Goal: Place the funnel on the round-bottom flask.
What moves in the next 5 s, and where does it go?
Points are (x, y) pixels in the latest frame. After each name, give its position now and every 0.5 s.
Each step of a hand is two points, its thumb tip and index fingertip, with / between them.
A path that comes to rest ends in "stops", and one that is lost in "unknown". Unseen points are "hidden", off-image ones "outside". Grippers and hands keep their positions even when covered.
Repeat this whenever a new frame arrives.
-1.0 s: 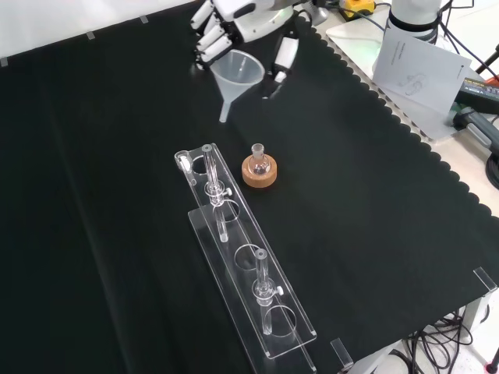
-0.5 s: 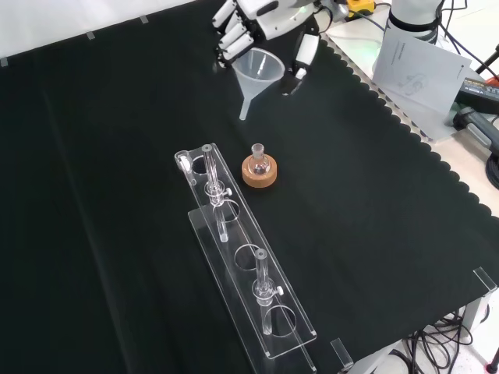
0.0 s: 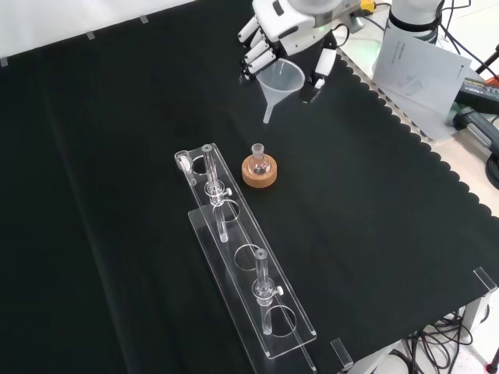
translucent plastic funnel: (278, 83) (281, 99) (278, 105) (275, 111) (270, 113) (264, 113) (263, 114) (261, 118) (261, 123) (261, 126) (261, 129)
white five-fingered robot hand: (305, 100)/(244, 81) (306, 116)/(249, 99) (303, 121)/(247, 105) (299, 126)/(244, 112) (294, 128)/(240, 114) (288, 129)/(235, 115) (287, 130)/(233, 116) (285, 134)/(232, 120) (284, 138)/(233, 125) (285, 141)/(233, 128) (287, 143)/(233, 130)

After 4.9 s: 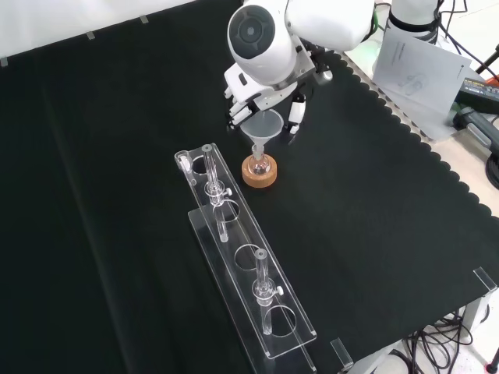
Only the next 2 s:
white five-fingered robot hand: (286, 143)/(233, 130) (289, 144)/(231, 132) (291, 145)/(230, 133) (292, 143)/(226, 130) (287, 126)/(215, 105)

